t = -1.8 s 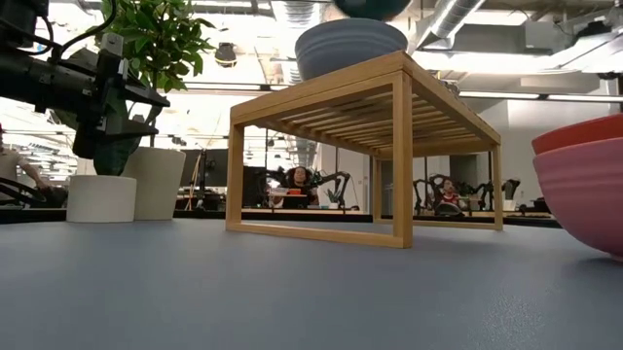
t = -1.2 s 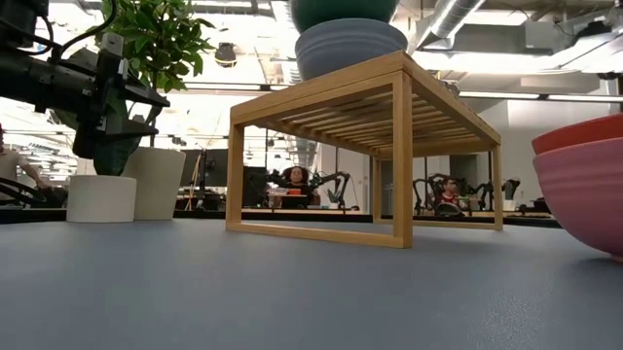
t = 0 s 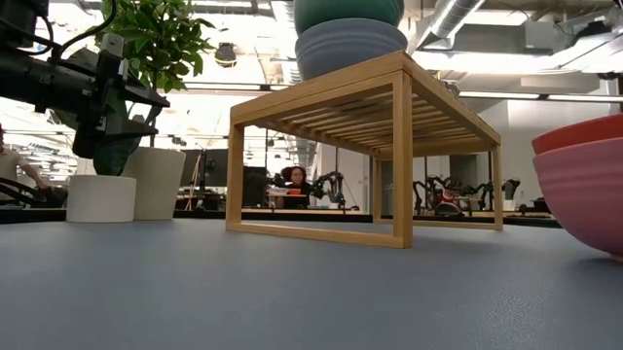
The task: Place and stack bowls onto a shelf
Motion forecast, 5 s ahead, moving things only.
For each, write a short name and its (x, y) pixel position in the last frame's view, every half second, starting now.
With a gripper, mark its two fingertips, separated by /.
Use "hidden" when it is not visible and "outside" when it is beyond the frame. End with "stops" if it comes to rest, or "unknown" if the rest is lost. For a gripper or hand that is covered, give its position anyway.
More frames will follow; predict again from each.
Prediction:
green bowl: (349, 15) (357, 37) stops
right gripper: outside (380, 19)/(386, 17) (382, 18)/(388, 16) (373, 12)/(390, 14) outside (576, 29)/(596, 37) outside outside outside outside outside

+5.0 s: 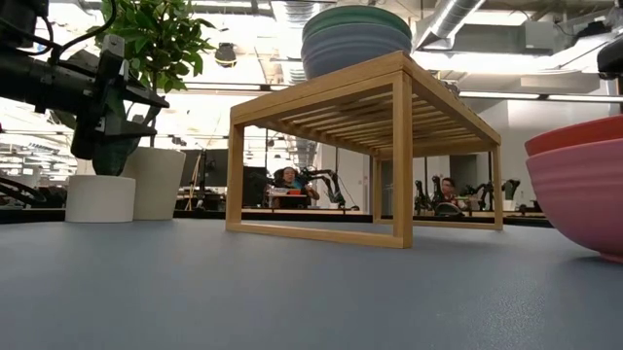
red bowl: (594, 169) (603, 156) (593, 120) (597, 126) (583, 87) (546, 51) (463, 7) (391, 6) (369, 15) (366, 17) (363, 22)
pink bowl: (592, 196) (602, 182) (596, 175) (599, 175) (599, 163) hidden (599, 195) hidden hidden (614, 175) (615, 175)

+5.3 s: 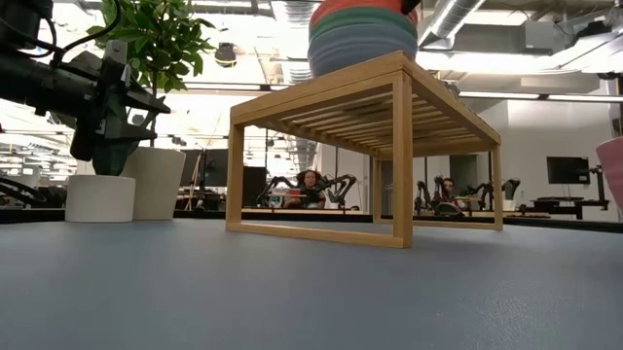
pink bowl: (615, 175) (615, 175) (615, 175) (615, 175) (615, 175) (614, 176) (601, 146) (573, 16) hidden (374, 3) (372, 6)
right gripper: (394, 17)/(406, 15) outside outside (547, 53)/(604, 95) (562, 93)/(613, 124) (576, 128)/(621, 151) outside outside outside outside outside

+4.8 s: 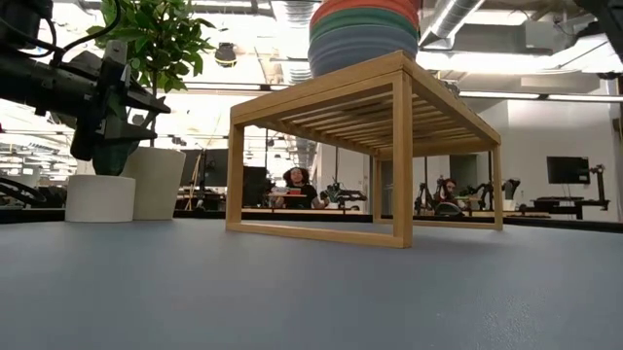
pink bowl: (372, 5) (373, 7) (370, 12) (363, 15) stops
right gripper: outside outside outside (407, 4)/(417, 10) (407, 4)/(418, 9) outside outside outside outside outside (394, 2)/(414, 5)

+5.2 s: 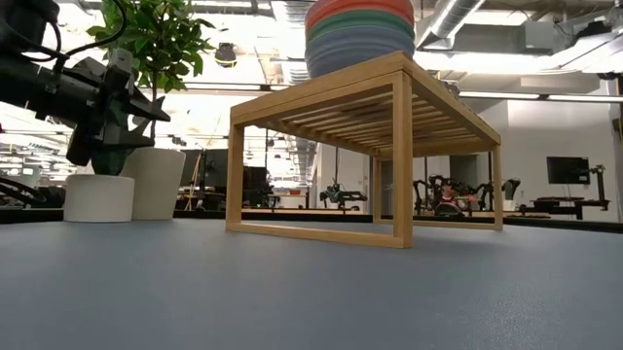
left gripper: (170, 119)/(155, 143) (175, 102)/(165, 127) (158, 66)/(172, 92) (140, 68)/(166, 94) (153, 99)/(168, 122) stops
right gripper: outside (477, 15)/(545, 41) (512, 18)/(533, 81) (499, 80)/(533, 125) (496, 85)/(532, 127) stops

